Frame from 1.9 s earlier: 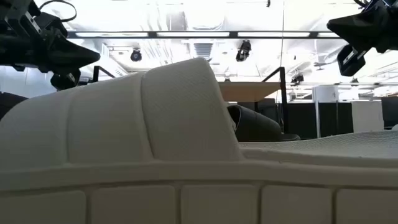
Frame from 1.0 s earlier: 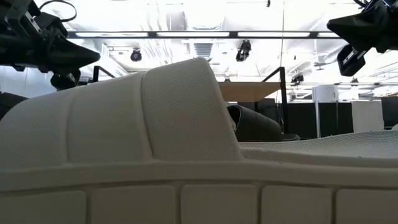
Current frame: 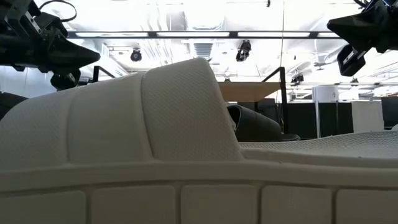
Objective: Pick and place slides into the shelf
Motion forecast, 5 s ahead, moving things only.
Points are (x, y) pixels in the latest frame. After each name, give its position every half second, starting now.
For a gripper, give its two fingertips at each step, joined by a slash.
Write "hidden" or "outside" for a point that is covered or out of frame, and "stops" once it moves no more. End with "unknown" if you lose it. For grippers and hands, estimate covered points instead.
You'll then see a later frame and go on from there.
robot's left gripper: (97, 62)/(97, 62) (97, 62)/(97, 62) (97, 62)/(97, 62) (97, 62)/(97, 62) (97, 62)/(97, 62) (96, 23)/(96, 23) outside outside outside outside (26, 26)/(26, 26)
robot's right gripper: (329, 24)/(329, 24) (329, 24)/(329, 24) (329, 24)/(329, 24) (327, 12)/(327, 12) outside outside outside outside outside (240, 4)/(269, 21) (227, 56)/(251, 61)

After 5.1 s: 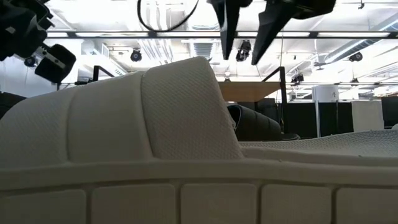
black slide sandal: (248, 128) (248, 128) (248, 128) (246, 128) (243, 129) (238, 130) (233, 128) (224, 113) (220, 54) (206, 39) (186, 56)
robot's left gripper: (25, 17)/(25, 17) (26, 17)/(26, 17) (26, 12)/(26, 12) (31, 2)/(31, 2) (40, 6)/(40, 6) (52, 10)/(52, 10) (52, 11)/(52, 11) (52, 12)/(52, 12) (52, 12)/(52, 12) (53, 13)/(53, 13) outside
robot's right gripper: (229, 62)/(253, 67) (243, 61)/(268, 70) (291, 69)/(314, 84) (272, 106)/(289, 117) (266, 123)/(281, 134) (234, 108)/(246, 120) (219, 121)/(231, 135) (193, 99)/(198, 107) (224, 46)/(224, 46) outside (205, 17)/(205, 17)

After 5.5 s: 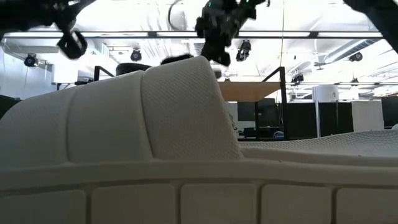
black slide sandal: (168, 71) (164, 73) (159, 75) (159, 75) (160, 75) (162, 74) (163, 75) (167, 76) hidden hidden hidden
robot's left gripper: outside (147, 6)/(147, 6) (148, 21)/(148, 21) (136, 31)/(136, 31) (135, 40)/(135, 40) (130, 46)/(130, 46) (127, 72)/(127, 72) (142, 82)/(142, 82) (147, 76)/(147, 76) (123, 30)/(123, 30) (65, 22)/(65, 22)
robot's right gripper: (201, 65)/(201, 66) (197, 69)/(199, 72) (210, 61)/(214, 66) (211, 73)/(211, 73) (203, 87)/(203, 87) (195, 90)/(195, 91) (198, 84)/(198, 84) (199, 85)/(199, 85) (191, 80)/(191, 80) (210, 74)/(210, 74) (226, 47)/(231, 51)

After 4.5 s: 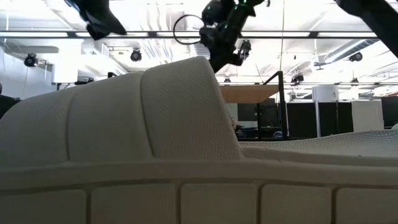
black slide sandal: (22, 120) (22, 120) (22, 120) (22, 120) (22, 120) (22, 120) (22, 120) (26, 119) (39, 116) (58, 87) (90, 59)
robot's left gripper: (123, 30)/(123, 30) (65, 22)/(65, 22) (16, 34)/(16, 34) (9, 23)/(9, 23) outside outside outside outside outside stops
robot's right gripper: (210, 74)/(210, 74) (226, 47)/(231, 51) (229, 53)/(242, 61) (130, 37)/(144, 58) (80, 85)/(93, 109) (83, 93)/(94, 124) (59, 97)/(67, 129) (72, 111)/(81, 137) (74, 106)/(77, 116) (94, 56)/(97, 64) (137, 40)/(142, 49)

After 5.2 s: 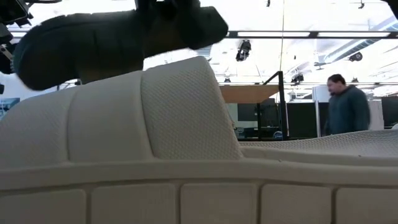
black slide sandal: (106, 49) (131, 45) (177, 40) (177, 48) (165, 63) (145, 83) (115, 106) (115, 106) (117, 103) (126, 94) (131, 103)
white slide sandal: (199, 152) (199, 152) (199, 152) (199, 152) (199, 152) (204, 152) (213, 152) (213, 152) (213, 152) stops
robot's left gripper: outside outside outside outside (2, 26)/(2, 26) (3, 26)/(3, 26) (3, 33)/(3, 33) (85, 38)/(85, 38) (136, 63)/(136, 63) outside outside
robot's right gripper: (146, 21)/(151, 29) outside/(153, 1) outside (178, 30)/(175, 24) (187, 74)/(178, 63) (204, 91)/(190, 81) (209, 52)/(217, 49) (205, 5)/(224, 14) outside outside outside/(247, 2)

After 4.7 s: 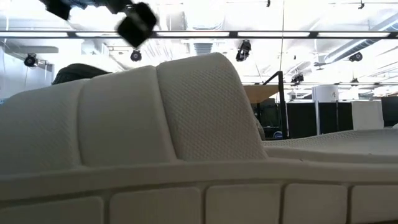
black slide sandal: (131, 103) (131, 103) (131, 103) (131, 103) hidden hidden hidden hidden hidden hidden (204, 32)
robot's right gripper: outside (233, 17)/(248, 25) (222, 72)/(238, 72) (207, 93)/(233, 88) (210, 110)/(230, 101) (204, 96)/(215, 86) (203, 82)/(212, 74) (210, 109)/(218, 98) (226, 136)/(236, 123) (227, 129)/(230, 123) (211, 70)/(211, 69)

